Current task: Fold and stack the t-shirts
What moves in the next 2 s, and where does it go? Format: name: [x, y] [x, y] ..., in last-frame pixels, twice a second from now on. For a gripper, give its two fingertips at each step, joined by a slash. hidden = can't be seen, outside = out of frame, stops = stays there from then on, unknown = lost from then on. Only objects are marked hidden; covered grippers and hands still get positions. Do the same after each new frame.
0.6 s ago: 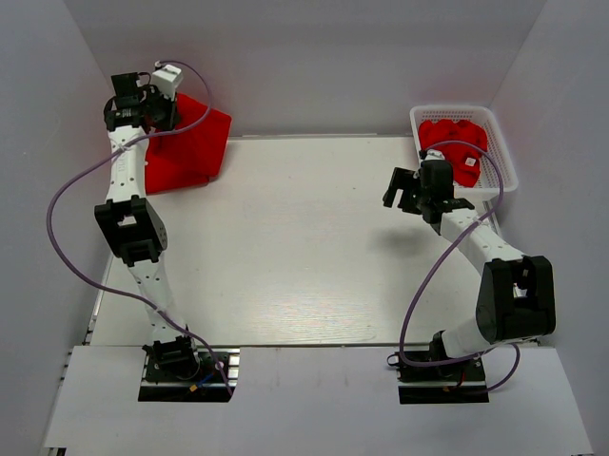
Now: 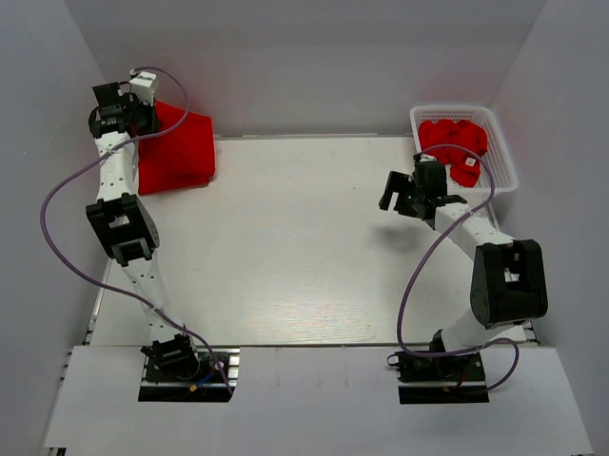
robot's left gripper: [158, 124]/[159, 125] [147, 141]/[148, 141] [127, 141]/[155, 142] [215, 152]/[241, 153] [260, 198]/[287, 204]
robot's right gripper: [382, 203]/[408, 209] [380, 200]/[406, 206] [379, 199]/[405, 205] [379, 203]/[405, 209] [361, 222]/[385, 224]

